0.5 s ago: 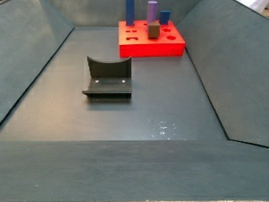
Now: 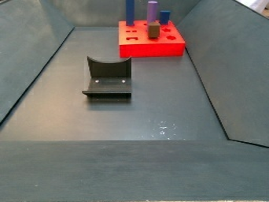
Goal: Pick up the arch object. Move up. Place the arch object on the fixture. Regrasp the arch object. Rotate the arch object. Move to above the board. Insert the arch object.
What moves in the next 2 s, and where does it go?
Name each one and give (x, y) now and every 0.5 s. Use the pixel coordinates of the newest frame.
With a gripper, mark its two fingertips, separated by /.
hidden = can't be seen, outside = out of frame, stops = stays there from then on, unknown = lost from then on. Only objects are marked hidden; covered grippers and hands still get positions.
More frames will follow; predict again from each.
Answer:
light blue arch object: hidden hidden (131, 4) (131, 12) (132, 20)
gripper: outside outside outside (123, 13)/(134, 12) (124, 22)/(135, 21)

